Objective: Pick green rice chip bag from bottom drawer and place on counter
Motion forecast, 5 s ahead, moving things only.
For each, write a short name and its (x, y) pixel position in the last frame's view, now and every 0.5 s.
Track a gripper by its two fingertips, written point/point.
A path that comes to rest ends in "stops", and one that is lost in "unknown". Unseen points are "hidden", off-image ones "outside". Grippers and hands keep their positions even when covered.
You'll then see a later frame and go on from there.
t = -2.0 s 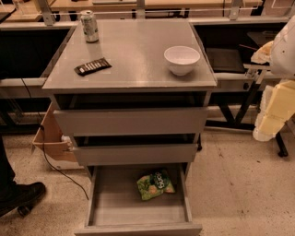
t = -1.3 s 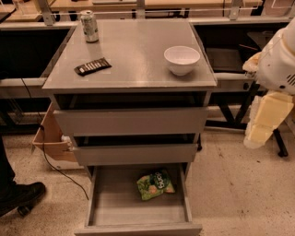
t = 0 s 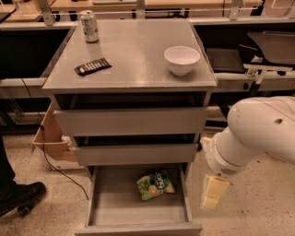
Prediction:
robot gripper with yellow fingers: (201, 140)/(206, 207) (200, 143)/(204, 210) (191, 158)/(191, 221) (178, 166)/(175, 223) (166, 170)/(161, 221) (163, 172)/(157, 221) (162, 174)/(154, 221) (164, 175)/(153, 218) (167, 174)/(155, 213) (168, 171)/(155, 207) (166, 166)/(151, 198)

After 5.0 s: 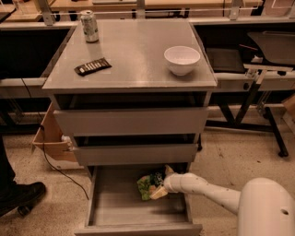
green rice chip bag: (155, 185) (155, 185) (155, 185) (152, 187) (149, 191) (149, 195) (146, 198) (150, 197) (157, 192) (156, 190) (155, 182)
robot gripper with yellow fingers: (166, 166)/(151, 198) (166, 169)/(151, 200) (165, 173)/(151, 201) (162, 177)/(152, 199) (158, 182)/(151, 198) (156, 185)/(150, 198) (155, 187)/(149, 200) (159, 186)/(154, 199) (168, 180)/(162, 193) (167, 179)/(161, 191) (167, 170)/(162, 183)

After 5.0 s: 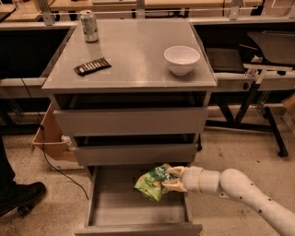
green rice chip bag: (155, 182) (159, 165) (165, 144) (169, 131) (169, 127) (166, 106) (164, 84) (153, 71) (141, 63) (131, 58) (127, 59)
robot gripper with yellow fingers: (167, 170)/(162, 183) (172, 153)/(167, 167) (178, 132)/(173, 146) (183, 119)/(177, 134) (183, 115)/(177, 130) (179, 92)/(174, 109) (176, 70)/(171, 87) (166, 58)/(161, 73) (154, 50)/(149, 64) (144, 46)/(139, 58) (139, 47)/(134, 59)

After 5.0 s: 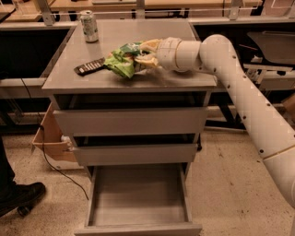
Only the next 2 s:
robot gripper with yellow fingers: (139, 47)/(134, 59) (139, 47)/(134, 59) (139, 47)/(135, 59) (141, 38)/(134, 69) (153, 22)/(140, 82)

